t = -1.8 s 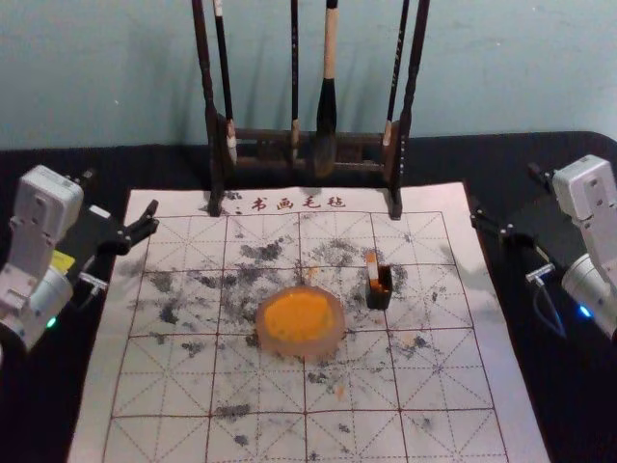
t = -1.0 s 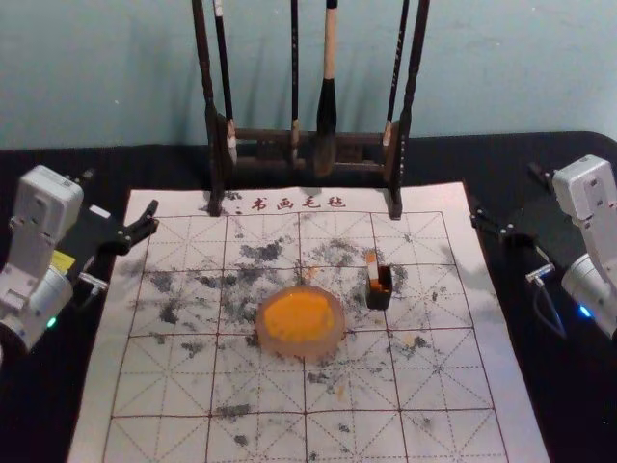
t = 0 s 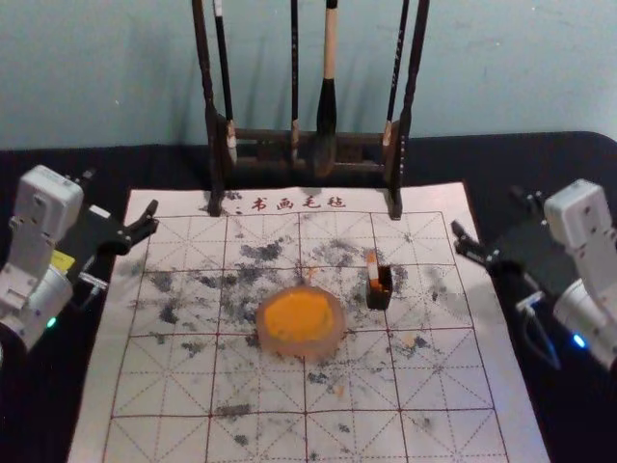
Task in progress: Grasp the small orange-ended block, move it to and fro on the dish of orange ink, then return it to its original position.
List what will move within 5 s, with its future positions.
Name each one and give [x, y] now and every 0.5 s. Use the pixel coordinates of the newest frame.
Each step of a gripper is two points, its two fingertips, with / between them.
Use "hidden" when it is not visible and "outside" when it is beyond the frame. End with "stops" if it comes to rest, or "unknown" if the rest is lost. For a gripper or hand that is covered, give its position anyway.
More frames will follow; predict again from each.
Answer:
orange ink stick: [374, 277] [374, 277] [374, 277] [374, 277] [374, 277] [374, 277] [374, 277] [374, 277] [376, 271] [384, 253] [383, 232]
robot's right gripper: [455, 223]/[510, 188] [397, 279]/[448, 237] [356, 279]/[406, 238] [339, 271]/[389, 231] [339, 271]/[388, 231] [340, 269]/[387, 232] [350, 260]/[375, 240] [360, 254]/[369, 247] [362, 252]/[369, 246] [378, 227]/[386, 221] [382, 197]/[390, 191]

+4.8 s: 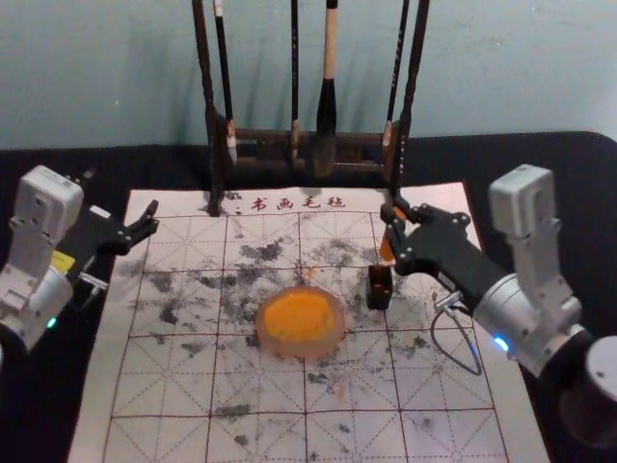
orange ink stick: [392, 233] [370, 230] [321, 254] [308, 272] [304, 278] [301, 283] [301, 285] [304, 286] [307, 287] [309, 290] [305, 297]
robot's right gripper: [387, 205]/[395, 200] [364, 202]/[370, 194] [313, 227]/[317, 219] [298, 248]/[301, 240] [294, 259]/[298, 250] [288, 256]/[292, 249] [287, 260]/[291, 252] [290, 261]/[295, 253] [294, 262]/[298, 254] [297, 263]/[301, 256] [295, 277]/[299, 269]

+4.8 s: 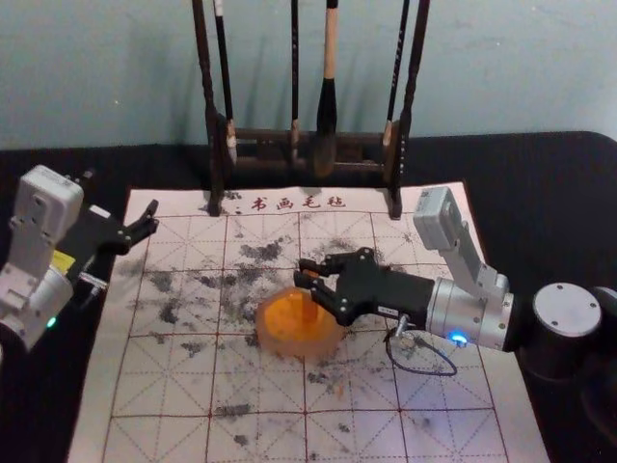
orange ink stick: [309, 295] [299, 300] [288, 305] [280, 301] [284, 288] [297, 285] [308, 288] [313, 294] [306, 301] [294, 303] [284, 299]
robot's right gripper: [297, 272]/[300, 264] [289, 282]/[293, 273] [275, 282]/[279, 273] [265, 275]/[269, 267] [271, 263]/[275, 255] [284, 260]/[288, 252] [296, 260]/[301, 252] [301, 269]/[306, 261] [292, 279]/[296, 271] [279, 278]/[283, 270] [269, 274]/[273, 266]

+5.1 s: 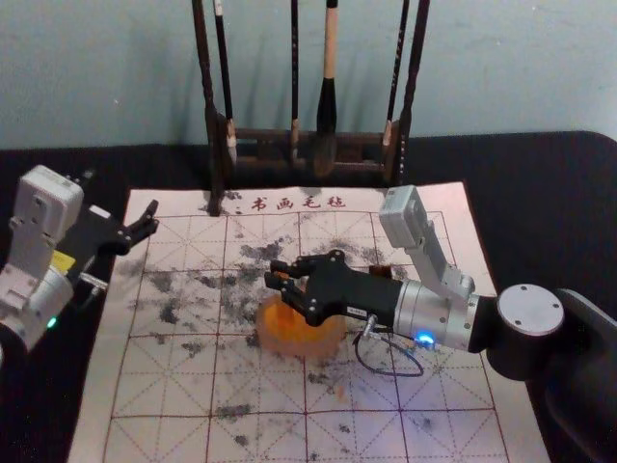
orange ink stick: [282, 298] [288, 288] [298, 285] [307, 286] [310, 294] [302, 304] [289, 302] [285, 293] [290, 286] [297, 283] [307, 275]
robot's right gripper: [267, 272]/[272, 264] [273, 263]/[278, 256] [285, 258]/[290, 251] [295, 260]/[299, 252] [300, 268]/[304, 260] [291, 280]/[295, 272] [274, 275]/[278, 268] [269, 267]/[274, 259] [277, 259]/[281, 252] [284, 257]/[289, 249] [291, 251]/[295, 244]

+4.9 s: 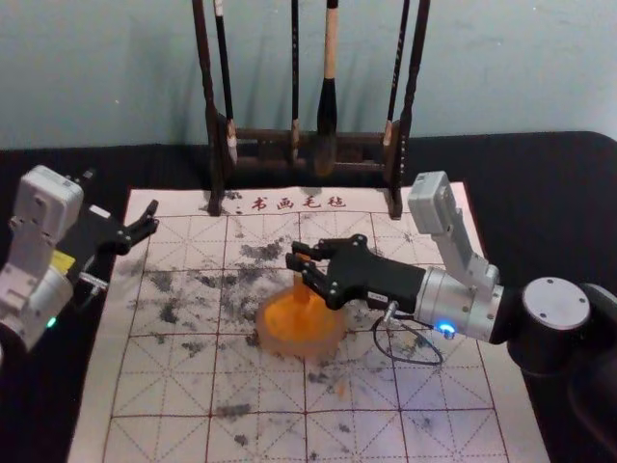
orange ink stick: [302, 280] [326, 256] [372, 242] [389, 252] [394, 256] [391, 259] [389, 261] [391, 261] [388, 264] [386, 268] [384, 273]
robot's right gripper: [289, 253]/[293, 246] [314, 228]/[319, 220] [364, 211]/[371, 205] [392, 220]/[399, 215] [391, 224]/[398, 219] [387, 228]/[395, 223] [385, 229]/[392, 224] [388, 228]/[395, 223] [386, 233]/[393, 228] [381, 237]/[389, 233] [380, 243]/[388, 239]

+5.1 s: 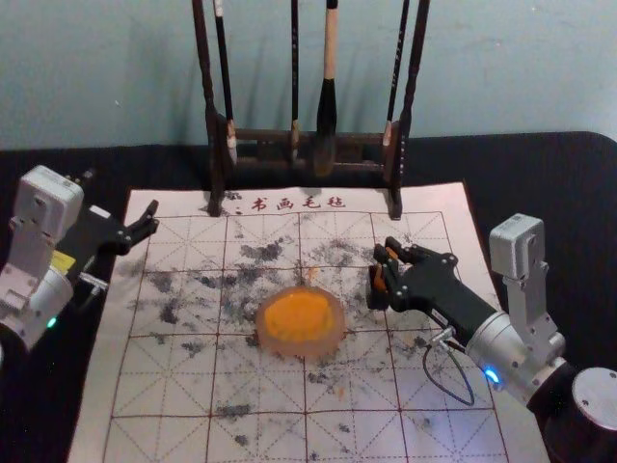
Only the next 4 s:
robot's right gripper: [380, 244]/[387, 240] [378, 248]/[386, 243] [378, 248]/[386, 243] [365, 252]/[394, 234] [356, 260]/[405, 229] [402, 194]/[460, 166] [419, 242]/[473, 216] stops

